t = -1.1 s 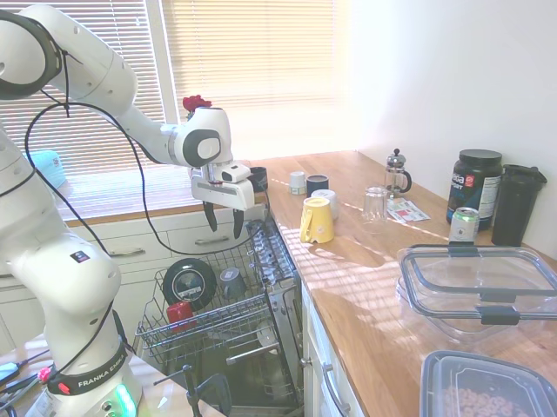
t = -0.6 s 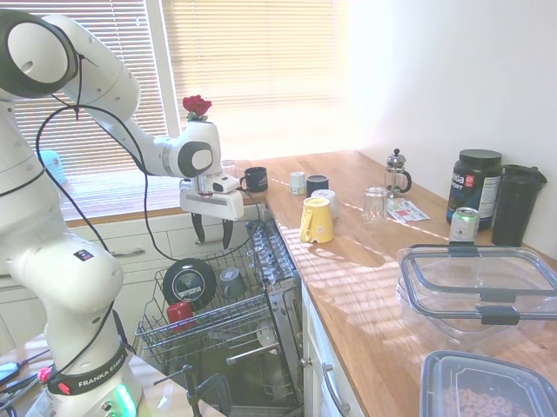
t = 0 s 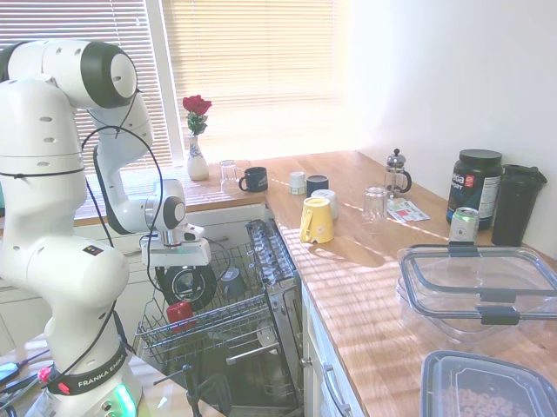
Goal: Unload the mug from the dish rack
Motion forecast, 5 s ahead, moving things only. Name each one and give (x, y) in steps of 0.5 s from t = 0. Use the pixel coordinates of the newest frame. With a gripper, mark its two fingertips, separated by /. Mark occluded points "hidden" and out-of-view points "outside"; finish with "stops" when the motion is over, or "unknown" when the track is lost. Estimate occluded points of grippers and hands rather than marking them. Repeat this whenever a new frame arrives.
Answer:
red mug: (181, 316) (181, 316) (181, 316) (181, 314) (182, 315) (181, 311) (183, 297) (201, 262) (227, 218) (262, 207) (280, 206)
gripper: (197, 289)/(171, 290) (194, 307)/(169, 311) (201, 321)/(177, 327) (202, 319)/(178, 324) (200, 310)/(187, 312) (192, 319)/(186, 320) (187, 302)/(185, 302) (195, 276)/(194, 276) (227, 224)/(227, 224) (261, 211)/(260, 211) (277, 216)/(277, 216)

